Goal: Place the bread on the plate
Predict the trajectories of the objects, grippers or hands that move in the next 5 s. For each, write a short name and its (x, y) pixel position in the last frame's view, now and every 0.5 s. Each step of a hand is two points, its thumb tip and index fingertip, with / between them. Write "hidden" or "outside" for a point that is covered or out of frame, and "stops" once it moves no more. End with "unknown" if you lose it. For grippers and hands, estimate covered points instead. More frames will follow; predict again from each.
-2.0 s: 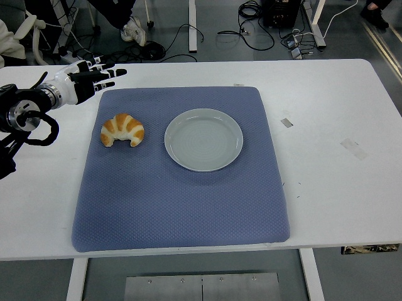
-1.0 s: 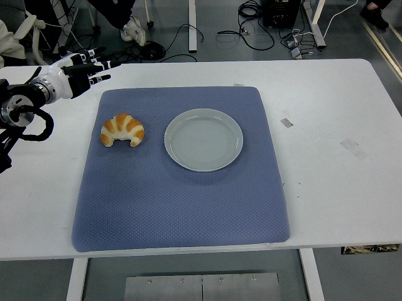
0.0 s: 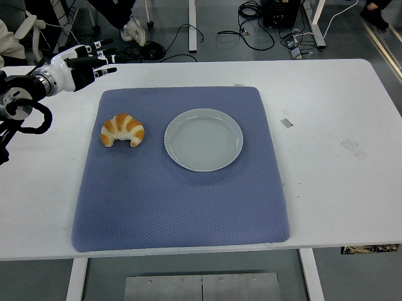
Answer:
black and white robot hand: (126, 58)/(112, 41) (118, 72)/(110, 45) (119, 89)/(114, 56) (114, 114)/(115, 80) (109, 120)/(110, 87) (118, 124)/(122, 90) (115, 130)/(121, 95) (113, 137)/(119, 102) (121, 138)/(126, 104) (126, 137)/(130, 104) (128, 135)/(132, 107)

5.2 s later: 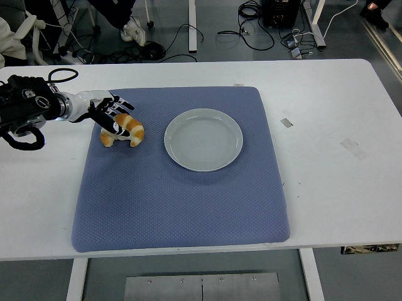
croissant bread: (122, 129) (123, 131) (127, 122) (148, 115) (170, 115) (187, 121) (190, 128) (191, 133) (191, 132) (193, 134) (195, 135)
black and white robot hand: (129, 134)/(134, 108) (126, 132)/(133, 117) (131, 121)/(136, 107) (152, 114)/(157, 101) (174, 115)/(180, 102) (190, 121)/(198, 107) (195, 129)/(202, 115) (196, 134)/(203, 120) (196, 133)/(203, 119) (196, 133)/(204, 115) (195, 132)/(202, 103)

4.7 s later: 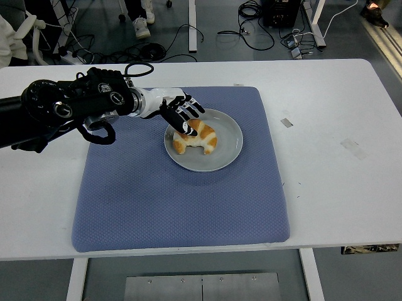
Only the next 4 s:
black and white robot hand: (197, 134)/(204, 112) (193, 131)/(200, 97) (183, 114)/(186, 76) (161, 71)/(153, 36) (152, 49)/(138, 19) (145, 38)/(130, 16) (131, 30)/(115, 16) (122, 31)/(108, 21) (111, 40)/(98, 33)

